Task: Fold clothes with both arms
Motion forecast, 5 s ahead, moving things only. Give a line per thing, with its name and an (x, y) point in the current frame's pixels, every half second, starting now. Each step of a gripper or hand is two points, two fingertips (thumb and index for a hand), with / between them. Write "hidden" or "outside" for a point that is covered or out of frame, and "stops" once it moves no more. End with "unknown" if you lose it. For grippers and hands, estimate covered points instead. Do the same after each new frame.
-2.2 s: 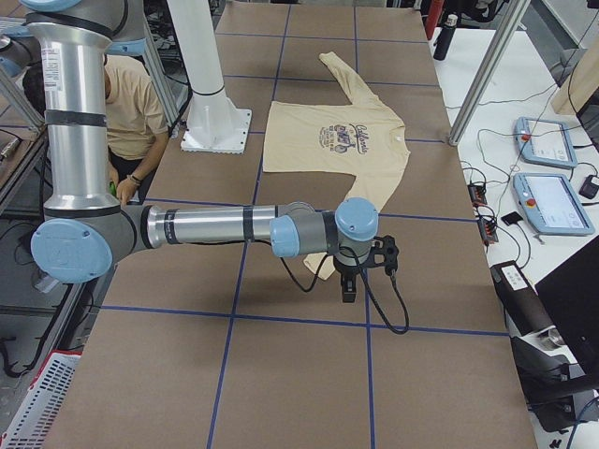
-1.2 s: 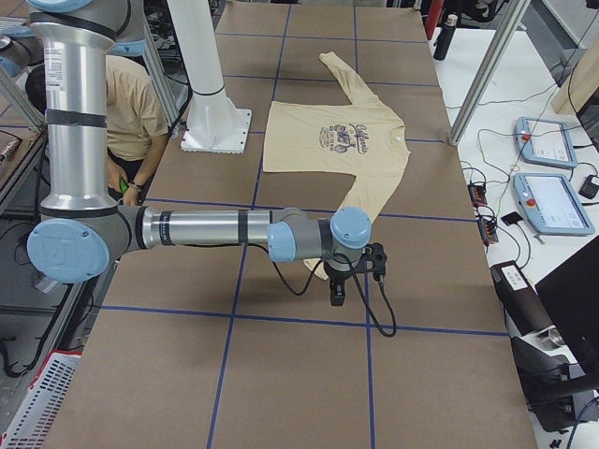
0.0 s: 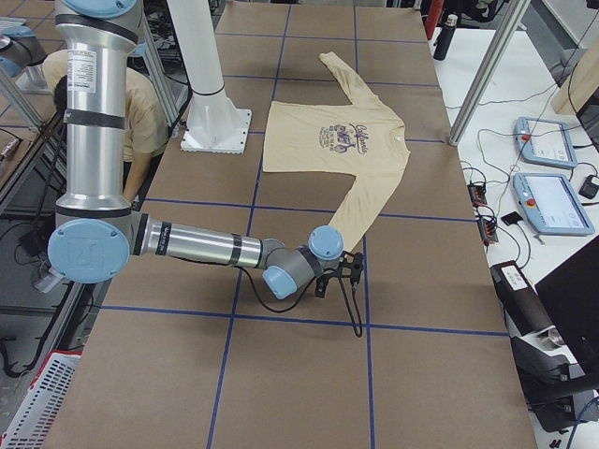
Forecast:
pale yellow long-sleeve shirt: (341, 146) (341, 146) (341, 146) (341, 146) (341, 146) (341, 145) (341, 144) (341, 143) (341, 140) (339, 136) (338, 133)
robot's right gripper: (327, 265)/(323, 290) (330, 262)/(325, 287) (330, 265)/(326, 288) (330, 266)/(326, 287) (329, 266)/(325, 287) (328, 272)/(325, 281) (327, 267)/(327, 267) (354, 219)/(354, 219) (377, 147)/(377, 148) (381, 94)/(381, 95) (371, 77)/(370, 77)

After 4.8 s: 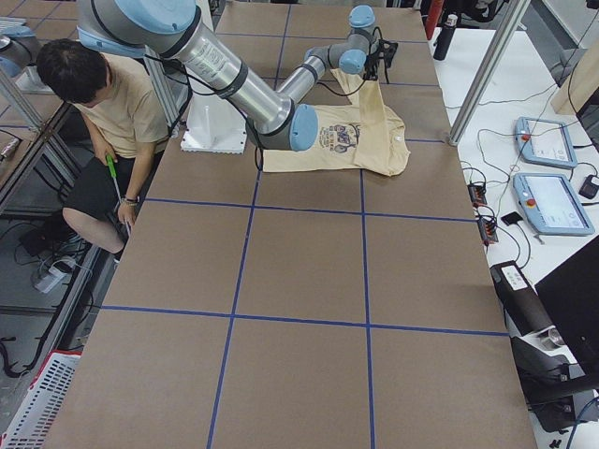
robot's left gripper: outside outside outside/(337, 4) (337, 18)/(332, 24) (337, 40)/(335, 44) (336, 49)/(334, 52) (334, 51)/(332, 54) (333, 53)/(331, 56) (331, 55)/(331, 55) (335, 57)/(335, 57) (355, 73)/(355, 73)
robot's right gripper: (375, 80)/(375, 80) (371, 78)/(371, 78) (376, 70)/(372, 80) (378, 60)/(371, 79) (373, 86)/(366, 106) (371, 92)/(364, 112) (370, 93)/(364, 113) (370, 93)/(364, 112) (370, 92)/(364, 112) (374, 105)/(367, 126) (378, 147)/(373, 171)

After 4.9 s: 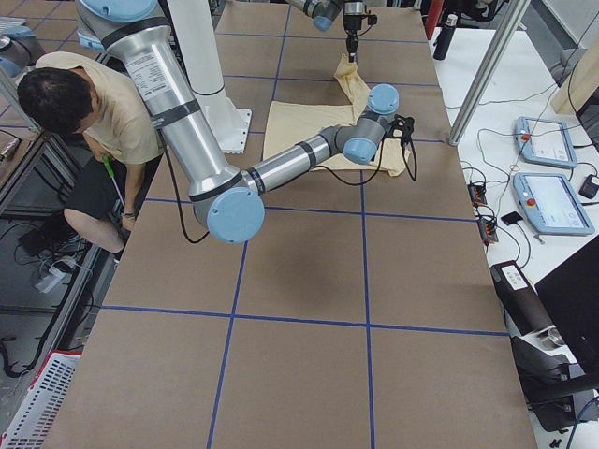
hand on the left: (111, 157)/(103, 164) (117, 157)/(109, 162) (123, 157)/(116, 161) (125, 157)/(117, 161) (126, 157)/(118, 161) (126, 157)/(119, 162) (126, 158)/(119, 162) (126, 159)/(120, 163) (122, 160)/(114, 165) (116, 159)/(107, 165) (113, 157)/(104, 163)
robot's left gripper: (354, 69)/(354, 69) (367, 101)/(367, 101) (375, 116)/(375, 116) (374, 129)/(374, 129) (369, 135)/(369, 135) (364, 140)/(364, 140) (361, 141)/(364, 141) (350, 131)/(358, 131) (343, 103)/(350, 102) (343, 88)/(349, 85) (345, 87)/(350, 83)
robot's right gripper: (378, 142)/(373, 166) (378, 160)/(373, 186) (378, 161)/(373, 187) (378, 163)/(372, 188) (377, 164)/(372, 189) (377, 164)/(372, 189) (378, 164)/(372, 189) (369, 152)/(361, 176) (324, 153)/(310, 172) (292, 154)/(276, 170) (279, 156)/(264, 171)

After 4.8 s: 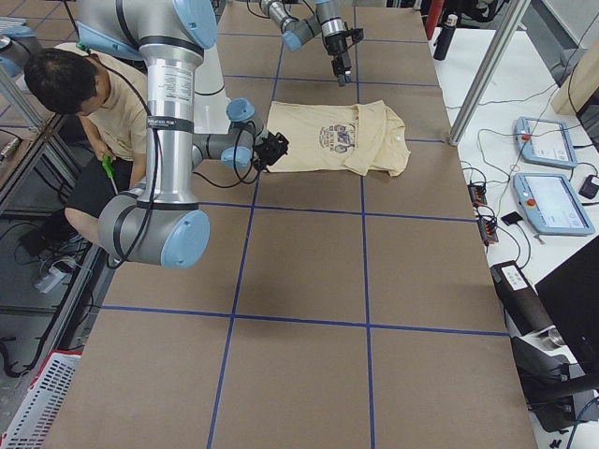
hand on the right: outside outside (121, 221)/(126, 230) (114, 213)/(120, 223) (107, 203)/(112, 213) (99, 194)/(105, 205) (101, 196)/(107, 207) stops
robot's left gripper: (344, 87)/(349, 84) (345, 87)/(350, 83) (346, 87)/(351, 83) (346, 86)/(351, 83) (346, 86)/(351, 83) (347, 86)/(352, 83) (347, 86)/(352, 83) (314, 87)/(319, 88) (287, 90)/(292, 95) (269, 98)/(273, 104) (266, 101)/(270, 106)
robot's right gripper: (282, 156)/(266, 172) (278, 152)/(263, 167) (274, 155)/(261, 166) (272, 165)/(259, 175) (270, 166)/(259, 175) (266, 170)/(264, 171) (266, 165)/(266, 165) (260, 163)/(260, 163) (252, 164)/(252, 164) stops

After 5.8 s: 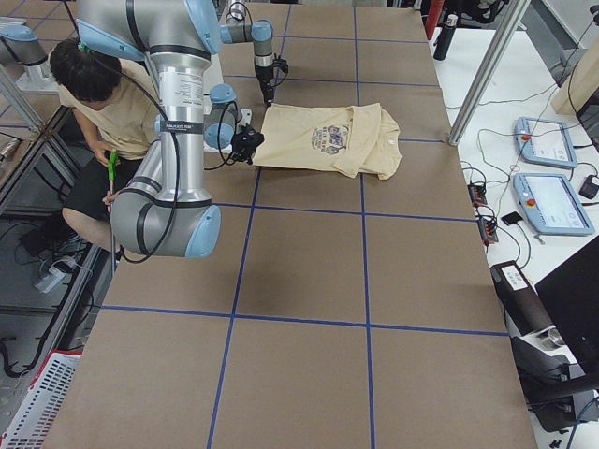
pale yellow long-sleeve shirt: (328, 139) (328, 139) (328, 139) (323, 138) (320, 138) (332, 139) (343, 140) (346, 141) stops
hand on the left: (115, 152)/(105, 164) (108, 162)/(98, 171) (101, 171)/(92, 178) stops
hand on the right: (103, 198)/(109, 209) (101, 174)/(102, 183) (99, 151)/(96, 158) (100, 132)/(95, 138) (100, 117)/(94, 120) (101, 116)/(94, 120) (101, 115)/(94, 119) (100, 116)/(94, 120) (99, 121)/(93, 125) (96, 135)/(90, 140) (92, 149)/(87, 155)
robot's left gripper: (267, 103)/(270, 108) (269, 105)/(270, 107) (272, 103)/(272, 103) (269, 94)/(269, 94) (260, 85)/(261, 85) (283, 78)/(283, 78) (329, 84)/(329, 84) (348, 79)/(348, 79) (360, 87)/(360, 87) (370, 96)/(370, 96) (372, 101)/(372, 101)
robot's right gripper: (251, 164)/(251, 164) (251, 164)/(251, 164) (251, 164)/(251, 165) (245, 159)/(245, 159) (241, 153)/(241, 153) (271, 149)/(271, 149) (322, 156)/(322, 156) (356, 159)/(356, 159) (369, 163)/(369, 164) (373, 172)/(373, 172) (376, 176)/(375, 176)

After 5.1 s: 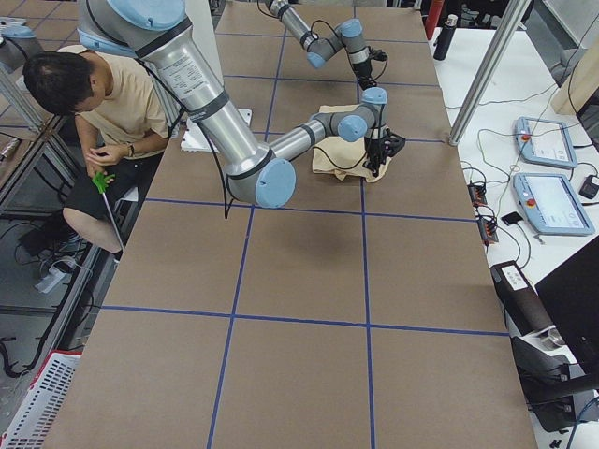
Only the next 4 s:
hand on the right: (92, 151)/(87, 157) (105, 192)/(107, 198) (112, 202)/(114, 210) (119, 209)/(121, 218) stops
robot's left gripper: (373, 101)/(373, 101) (373, 103)/(374, 103) (374, 102)/(375, 103) (376, 95)/(379, 96) (376, 91)/(378, 91) (375, 86)/(376, 86) stops
robot's right gripper: (376, 176)/(376, 176) (377, 178)/(376, 178) (384, 168)/(377, 176) (377, 155)/(364, 168) (345, 154)/(329, 166) (325, 159)/(309, 170) (322, 161)/(307, 172) stops

